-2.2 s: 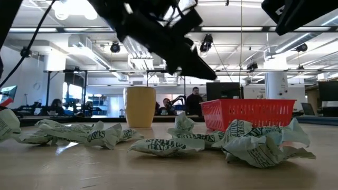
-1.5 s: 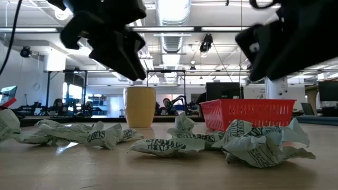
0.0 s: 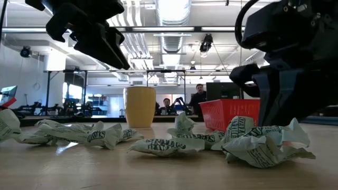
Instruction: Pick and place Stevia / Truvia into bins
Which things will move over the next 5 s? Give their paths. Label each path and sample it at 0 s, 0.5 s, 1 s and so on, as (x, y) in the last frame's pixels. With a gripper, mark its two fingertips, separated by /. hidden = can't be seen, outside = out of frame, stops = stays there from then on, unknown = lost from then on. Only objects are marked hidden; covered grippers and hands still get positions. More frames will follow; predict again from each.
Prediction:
small crumpled sweetener packet: (255, 132) (248, 100) (245, 88) (242, 79) hidden hidden hidden hidden hidden hidden hidden
small crumpled sweetener packet: (83, 130) (83, 130) (83, 130) (83, 130) (83, 130) (84, 131) (85, 131) (86, 131) (98, 123) (158, 78) (202, 70)
robot's left gripper: (128, 68)/(122, 67) (127, 68)/(122, 68) (128, 68)/(122, 68) (129, 67)/(123, 67) (119, 78)/(114, 77) (100, 113)/(93, 113) (99, 129)/(90, 130) (97, 129)/(93, 130) (104, 121)/(104, 121) (171, 64)/(171, 64) (201, 69)/(201, 69)
robot's right gripper: (261, 138)/(261, 138) (255, 104)/(255, 104) (240, 74)/(240, 74) (246, 80)/(246, 80) (246, 79)/(244, 75) (254, 81)/(251, 78) (254, 80)/(251, 78) (254, 80)/(251, 78) (253, 80)/(251, 78) (252, 78)/(250, 77) (282, 77)/(277, 78)

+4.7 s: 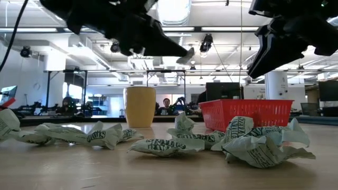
small crumpled sweetener packet: (186, 56) (213, 79) (221, 94) hidden hidden hidden hidden hidden hidden hidden hidden
crumpled pale green sweetener packet: (236, 132) (236, 132) (236, 132) (236, 132) (236, 132) (236, 133) (235, 134) (234, 136) (233, 137) (232, 136) (228, 134)
robot's left gripper: (187, 55)/(187, 55) (214, 77)/(214, 77) (222, 86)/(222, 87) (212, 74)/(214, 77) (168, 70)/(164, 70) (136, 75)/(130, 74) (135, 69)/(130, 67) (135, 70)/(130, 69) (135, 70)/(130, 69) (134, 71)/(129, 70) (132, 73)/(127, 72)
robot's right gripper: (251, 77)/(249, 75) (302, 73)/(297, 74) (299, 71)/(294, 71) (265, 53)/(260, 54) (253, 67)/(244, 69) (244, 92)/(230, 94) (258, 123)/(235, 124) (252, 122)/(233, 123) (246, 134)/(226, 133) (244, 133)/(229, 132) (238, 131)/(237, 131)

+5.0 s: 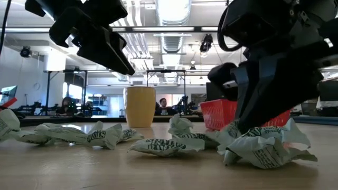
crumpled pale green sweetener packet: (228, 134) (233, 90) (241, 78) hidden hidden hidden hidden hidden hidden hidden hidden
crumpled pale green sweetener packet: (103, 136) (103, 136) (103, 136) (103, 136) (103, 136) (103, 136) (106, 136) (110, 135) (135, 106) (181, 61) (210, 54)
robot's left gripper: (132, 73)/(127, 72) (131, 75)/(125, 74) (131, 74)/(125, 74) (128, 77)/(122, 76) (116, 81)/(103, 75) (110, 117)/(92, 113) (107, 138)/(89, 136) (98, 136)/(97, 136) (116, 110)/(116, 110) (173, 59)/(173, 59) (201, 61)/(201, 61)
robot's right gripper: (238, 131)/(237, 131) (242, 85)/(242, 85) (253, 85)/(253, 85) (255, 92)/(254, 89) (256, 87)/(253, 83) (257, 87)/(255, 84) (257, 87)/(255, 84) (257, 86)/(255, 84) (257, 86)/(255, 84) (273, 87)/(271, 86) (301, 85)/(296, 85)

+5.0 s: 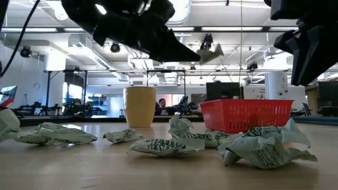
crumpled pale green sweetener packet: (210, 54) (232, 91) hidden hidden hidden hidden hidden hidden hidden hidden hidden
crumpled printed sweetener packet: (222, 137) (222, 137) (222, 137) (222, 137) (222, 137) (223, 134) (227, 111) (232, 90) (231, 90) hidden hidden
red plastic basket: (246, 116) (246, 116) (246, 116) (246, 116) (245, 116) (244, 116) (243, 115) (238, 113) (236, 115) stops
robot's left gripper: (201, 61)/(201, 61) (221, 86)/(221, 86) (197, 82)/(196, 83) (153, 68)/(149, 66) (131, 71)/(127, 69) (131, 72)/(127, 70) (132, 72)/(128, 70) (131, 74)/(127, 72) (132, 72)/(128, 71) (144, 74)/(134, 72) (181, 109)/(173, 112)
robot's right gripper: (301, 85)/(296, 85) (295, 82)/(290, 82) (260, 48)/(252, 50) (231, 108)/(221, 107) (230, 134)/(218, 130) (235, 140)/(229, 138) (225, 112)/(225, 112) (237, 80)/(237, 80) (237, 96)/(237, 96) (239, 86)/(236, 82) (258, 67)/(253, 66)

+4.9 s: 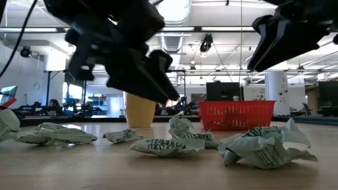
small crumpled sweetener packet: (184, 124) (184, 124) (185, 124) (187, 126) (190, 127) (193, 127) (196, 126) (199, 124) (210, 101) (212, 76) (214, 78)
robot's left gripper: (176, 102)/(167, 104) (186, 117)/(178, 121) (187, 120)/(180, 123) (186, 121)/(182, 123) (187, 123)/(183, 125) (190, 132)/(183, 136) (195, 126)/(188, 130) (195, 125)/(192, 126) (203, 95)/(203, 95) (205, 73)/(205, 73) (208, 74)/(209, 75)
robot's right gripper: (255, 71)/(250, 69) (261, 66)/(256, 65) stops

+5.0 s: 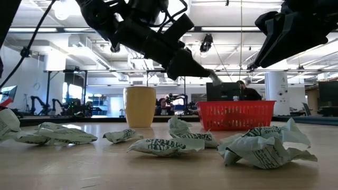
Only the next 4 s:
crumpled pale green sweetener packet: (234, 140) (234, 140) (234, 140) (234, 140) (234, 140) (234, 140) (234, 129) (234, 104) (234, 79)
robot's left gripper: (208, 74)/(209, 75) (203, 73)/(205, 76) (164, 82)/(159, 84) (147, 84)/(142, 86) (144, 82)/(138, 83) (143, 84)/(137, 86) (143, 84)/(137, 86) (140, 88)/(134, 90) (142, 87)/(135, 89)
robot's right gripper: (260, 66)/(257, 66) (260, 64)/(256, 64) (255, 45)/(247, 48) (247, 112)/(234, 114) (252, 130)/(231, 132) (248, 144)/(231, 143) (239, 141)/(234, 141) (231, 117)/(231, 117) (223, 65)/(223, 65)

